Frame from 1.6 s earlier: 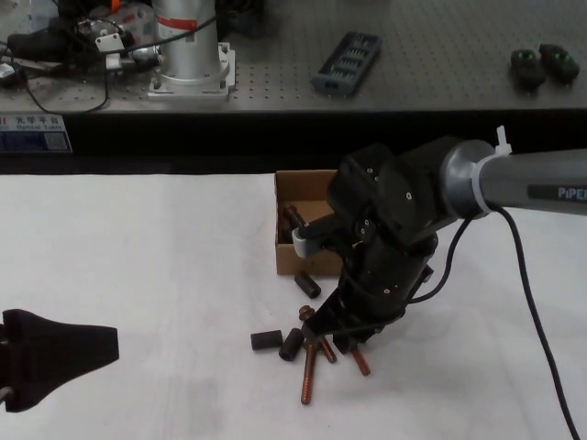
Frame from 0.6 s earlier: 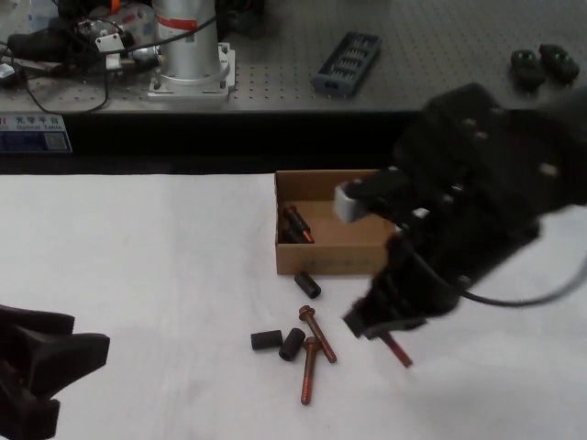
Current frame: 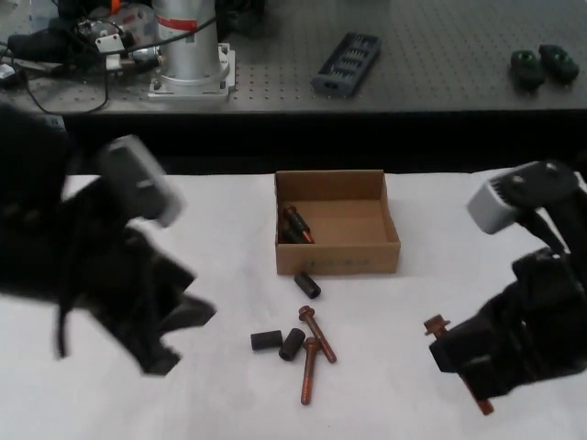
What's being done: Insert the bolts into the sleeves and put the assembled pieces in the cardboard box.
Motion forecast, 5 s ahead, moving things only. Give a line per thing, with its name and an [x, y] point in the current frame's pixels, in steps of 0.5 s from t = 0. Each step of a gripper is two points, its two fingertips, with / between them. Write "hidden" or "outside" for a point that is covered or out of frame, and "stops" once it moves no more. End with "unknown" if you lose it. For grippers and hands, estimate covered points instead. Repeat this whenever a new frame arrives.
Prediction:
copper bolt: [460, 365] [465, 373] [469, 382] [471, 390] [471, 391] [467, 396] [467, 393] [451, 335] [410, 240] [364, 170] [344, 145]
black sleeve: [266, 340] [266, 340] [266, 340] [266, 340] [266, 340] [267, 341] hidden hidden hidden [314, 247] [315, 248]
left gripper: [165, 366]/[209, 312] [186, 366]/[228, 319] [206, 367]/[246, 325] [229, 372]/[266, 336] [236, 379]/[267, 345] [246, 381]/[271, 350] [226, 383]/[247, 346] [263, 374]/[288, 348] [282, 357]/[319, 312] [316, 287]/[322, 264] [337, 245]/[320, 245]
right gripper: [437, 358]/[442, 349] [441, 367]/[446, 357] [445, 375]/[451, 365] [446, 383]/[452, 373] [445, 384]/[451, 374] [441, 389]/[448, 378] [441, 386]/[448, 376] [426, 325]/[434, 316] [390, 229]/[396, 221] [347, 156]/[353, 151] [329, 129]/[335, 126]

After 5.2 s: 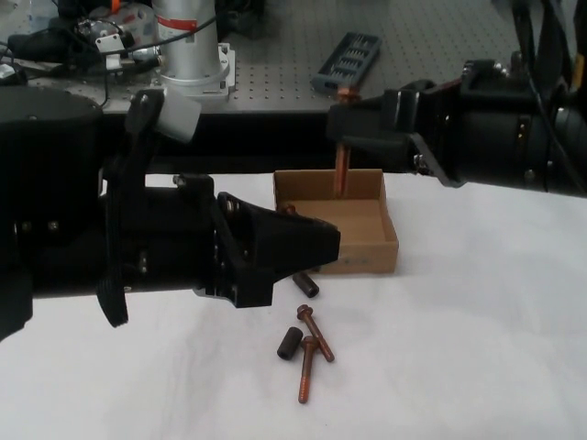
copper bolt: [344, 141] [360, 137] [357, 128] [354, 118] [352, 105] [352, 102] [354, 95] [360, 83] [359, 75] [350, 78] [348, 80]
black sleeve: [316, 248] [314, 246] [319, 235] [324, 225] [332, 196] [336, 186] [336, 178] [334, 164] [333, 157] [339, 159] [337, 153]
left gripper: [338, 246]/[321, 246] [335, 243]/[318, 242] [339, 232]/[322, 232] [342, 221]/[327, 221] [350, 189]/[335, 190] [354, 178]/[339, 181] [355, 171]/[339, 173] [353, 156]/[337, 160] [353, 148]/[337, 152] [358, 150]/[341, 154] [356, 144]/[339, 148]
right gripper: [328, 125]/[335, 122] [345, 120]/[351, 118] [342, 109]/[348, 108] [339, 98]/[345, 98] [338, 85]/[345, 86] [337, 82]/[345, 82] [340, 74]/[347, 75] [345, 61]/[353, 63] [344, 55]/[352, 57] [336, 58]/[344, 60] [334, 59]/[342, 61]

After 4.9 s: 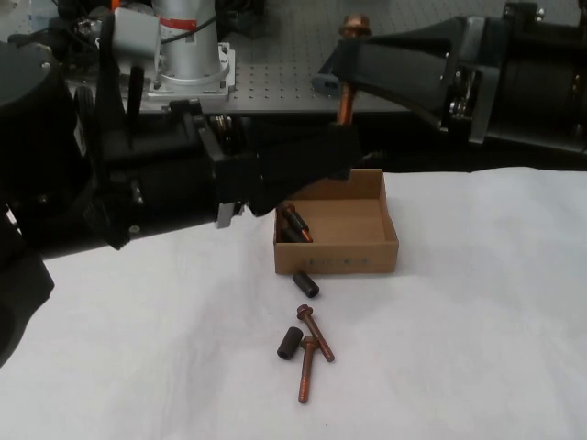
copper bolt: [349, 79] [343, 83] [337, 106] [331, 143] [331, 143] [330, 143] [328, 143] [322, 143] [305, 145] [251, 143] [262, 124]
black sleeve: [339, 153] [327, 153] [323, 160] [326, 172] [327, 172] [328, 172] [327, 162] [322, 140] [306, 133] [251, 139] hidden
left gripper: [359, 144]/[341, 148] [346, 144]/[330, 148] [343, 151]/[327, 155] [345, 164]/[328, 167] [346, 163]/[329, 166] [348, 163]/[330, 166] [346, 153]/[329, 157] [341, 129]/[325, 134] [325, 124]/[310, 127] [269, 124]/[260, 121] [280, 110]/[286, 84]
right gripper: [334, 59]/[342, 60] [333, 62]/[341, 64] [328, 86]/[336, 87] [320, 124]/[328, 123] [316, 120]/[330, 120] [311, 117]/[333, 117] [308, 119]/[334, 118] [308, 130]/[334, 123] [323, 150]/[346, 142] [392, 233]/[406, 225] [458, 330]/[466, 321]

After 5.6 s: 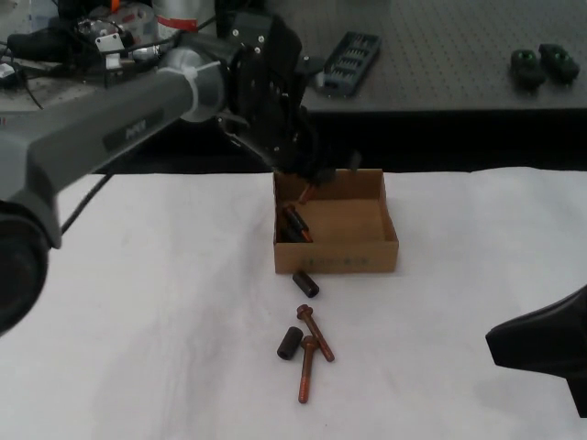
copper bolt: [316, 181] [319, 197] [341, 231] [358, 236] [362, 237] [361, 236] [361, 236] [361, 236] [361, 236] hidden hidden
black sleeve: [320, 175] [323, 191] [341, 231] [359, 235] [363, 236] [362, 236] [362, 236] [362, 236] [362, 236] hidden hidden
left gripper: [325, 178]/[350, 162] [327, 193]/[354, 177] [344, 185]/[361, 164] [315, 162]/[337, 136] [240, 242]/[237, 217] [183, 368]/[142, 352] [185, 397]/[146, 383] [187, 388]/[148, 375] stops
right gripper: [490, 349]/[496, 340] [489, 351]/[495, 342] [491, 356]/[497, 347] [516, 349]/[522, 341] [541, 351]/[547, 343] [517, 377]/[523, 369] [489, 369]/[494, 361] [439, 344]/[450, 343] [345, 302]/[365, 318] [304, 300]/[326, 317] [283, 329]/[313, 333]

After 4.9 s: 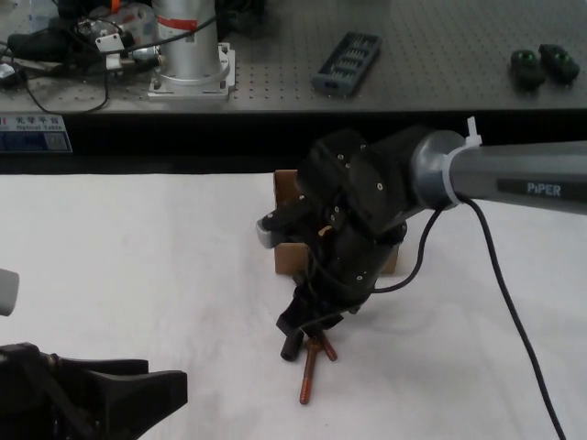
copper bolt: [318, 333] [323, 331] [337, 325] [402, 323] [514, 359] [560, 377] [561, 382] [563, 387] [565, 391] [546, 362] [486, 287]
black sleeve: [292, 345] [292, 345] [292, 345] [292, 345] [292, 345] [292, 345] [292, 345] [292, 343] [297, 340] [301, 336] [291, 325]
left gripper: [187, 387]/[148, 374] [186, 386]/[147, 373] [182, 383]/[141, 371] [209, 413]/[170, 403] [256, 352]/[261, 331] [281, 332]/[309, 311] [292, 340]/[329, 327] [294, 346]/[339, 339] [289, 350]/[337, 342] [303, 351]/[318, 335] [306, 344]/[282, 325]
right gripper: [283, 328]/[312, 333] [283, 334]/[317, 334] [291, 325]/[326, 326] [377, 340]/[387, 317] [484, 354]/[493, 339] [528, 363]/[535, 352] [529, 369]/[536, 358] [530, 374]/[537, 363] [532, 379]/[540, 368] [516, 349]/[523, 339] [463, 273]/[470, 266]

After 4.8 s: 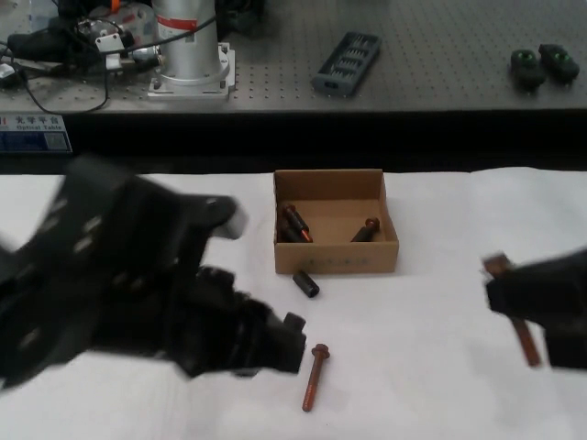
copper bolt: [514, 310] [445, 252] [376, 194] [333, 154] [332, 142] [332, 132] [330, 121] [330, 127] [330, 129] [329, 120] [327, 112]
black sleeve: [287, 336] [298, 309] [309, 281] [314, 260] [315, 243] [318, 228] [319, 224] [321, 213] [321, 209] [320, 214] [319, 218]
left gripper: [302, 355]/[276, 335] [313, 328]/[291, 310] [325, 301]/[305, 286] [331, 279]/[313, 267] [332, 261]/[314, 250] [336, 244]/[318, 236] [337, 240]/[319, 231] [340, 228]/[321, 220] [340, 225]/[321, 217] [339, 229]/[320, 221] [338, 234]/[319, 226]
right gripper: [489, 297]/[496, 290] [423, 236]/[431, 230] [358, 175]/[365, 171] [316, 131]/[324, 129] [315, 118]/[323, 117] [316, 108]/[324, 106] [313, 94]/[322, 94] [314, 102]/[322, 101] [314, 104]/[322, 102] [312, 93]/[321, 92] [311, 83]/[320, 83]

